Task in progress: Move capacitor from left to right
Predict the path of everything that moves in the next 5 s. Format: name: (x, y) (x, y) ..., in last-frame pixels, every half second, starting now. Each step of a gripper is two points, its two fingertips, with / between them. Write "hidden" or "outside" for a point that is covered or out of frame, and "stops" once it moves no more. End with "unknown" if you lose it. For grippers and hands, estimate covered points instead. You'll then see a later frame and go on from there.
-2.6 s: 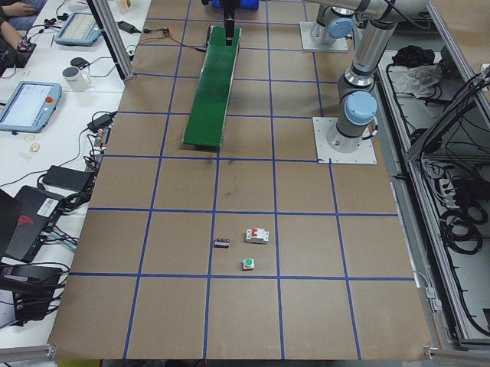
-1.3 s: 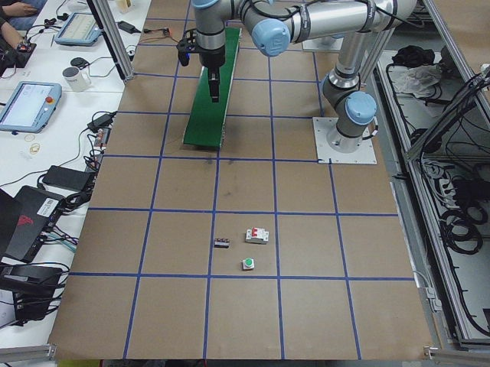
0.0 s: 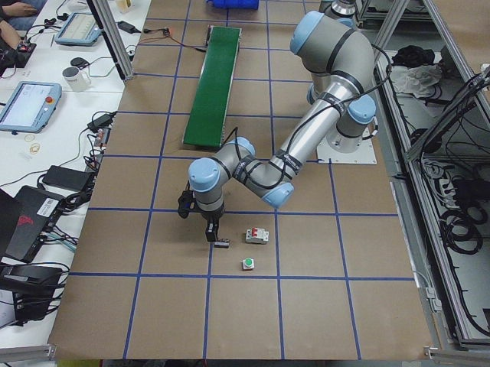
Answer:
dark cylindrical capacitor: (221, 243) (221, 243) (221, 243) (221, 243) (221, 244) (218, 232) (210, 196) (200, 153) (199, 135) (199, 122) (201, 120)
black two-finger gripper: (211, 242)/(212, 233) (212, 248)/(213, 237) (213, 255)/(215, 240) (214, 258)/(216, 243) (214, 255)/(215, 244) (212, 240)/(213, 232) (205, 202)/(206, 195) (197, 157)/(198, 151) (196, 139)/(197, 134) (196, 126)/(197, 120) (198, 123)/(199, 118)

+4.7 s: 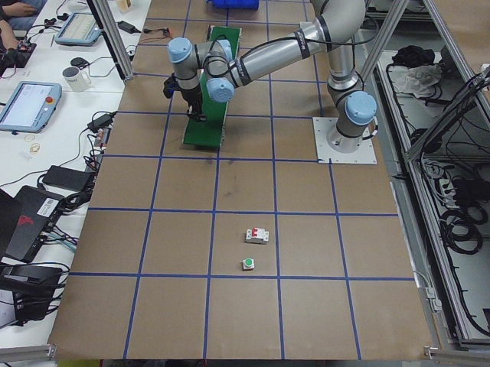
dark cylindrical capacitor: (199, 118) (202, 121) (205, 120) (207, 111) (208, 105) (210, 98) (212, 91) (213, 85) (215, 78) (216, 72) (217, 66)
black two-finger gripper: (196, 122)/(197, 116) (199, 124)/(200, 119) (203, 122)/(204, 116) (208, 106)/(209, 100) (226, 76)/(226, 71) (227, 70)/(227, 65) (228, 64)/(228, 60) (228, 60)/(228, 56) stops

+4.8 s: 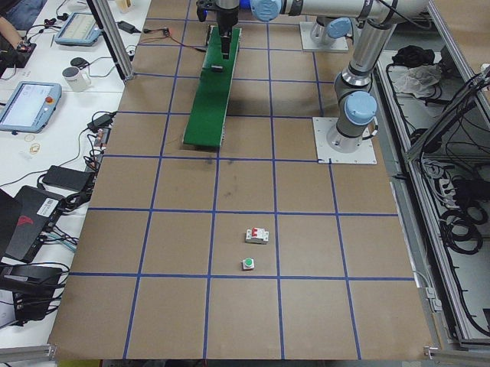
dark cylindrical capacitor: (217, 68) (218, 63) (219, 58) (221, 52) (222, 46) (223, 41) (224, 36) hidden hidden hidden hidden

